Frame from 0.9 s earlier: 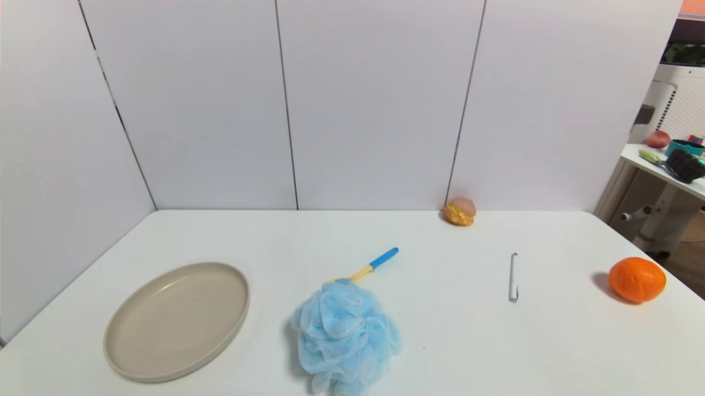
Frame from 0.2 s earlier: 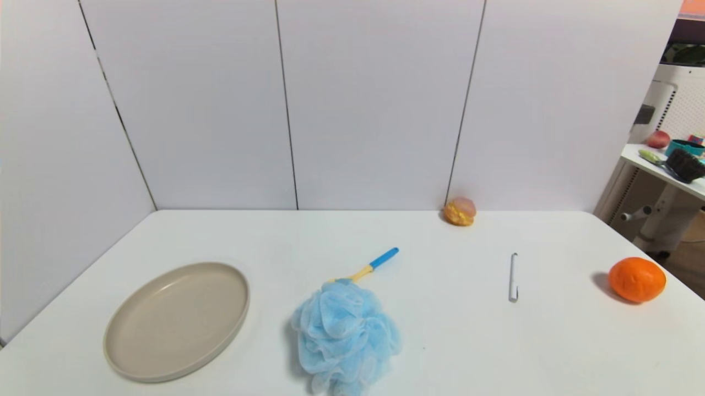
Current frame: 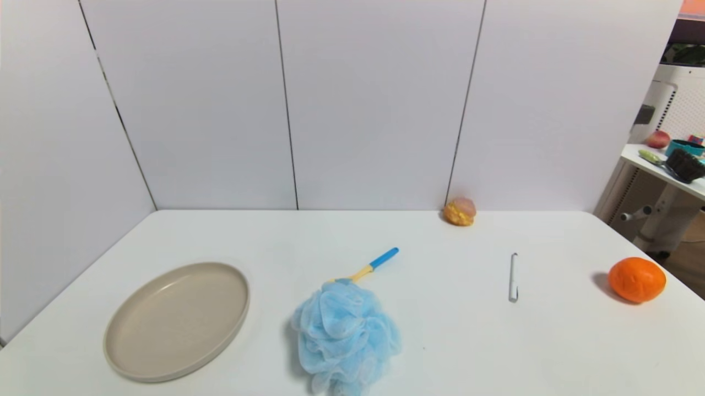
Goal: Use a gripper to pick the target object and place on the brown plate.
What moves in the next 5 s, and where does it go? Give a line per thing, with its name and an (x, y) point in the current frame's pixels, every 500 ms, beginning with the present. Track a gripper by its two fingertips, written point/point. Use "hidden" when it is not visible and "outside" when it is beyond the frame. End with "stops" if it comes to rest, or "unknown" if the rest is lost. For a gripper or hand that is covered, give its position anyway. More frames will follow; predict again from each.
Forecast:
blue mesh bath sponge: (345, 338) (345, 338) (345, 338) (345, 338) (345, 338) (350, 340) (358, 340) (366, 332) (282, 249) (196, 261) (169, 295)
robot's left gripper: outside outside/(44, 311) (180, 186)/(219, 236) (299, 237)/(325, 294) (322, 282)/(347, 347) (340, 302)/(364, 364) (353, 328)/(368, 367) (352, 321)/(362, 343) (276, 238)/(286, 250) (165, 273)/(177, 281) (132, 291)/(164, 306)

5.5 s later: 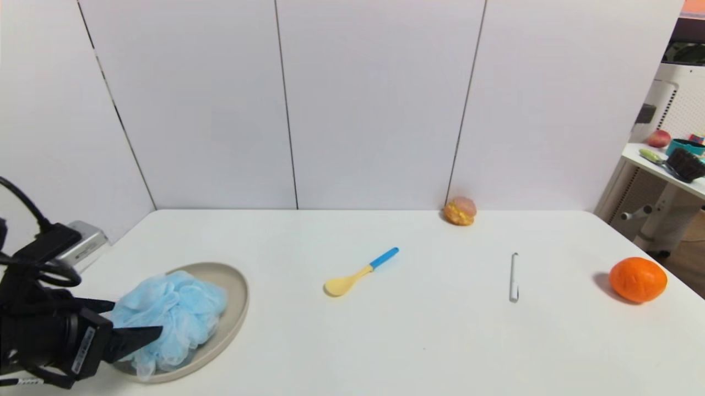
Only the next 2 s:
robot's left gripper: (103, 309)/(150, 331) (37, 343)/(105, 372) outside outside outside

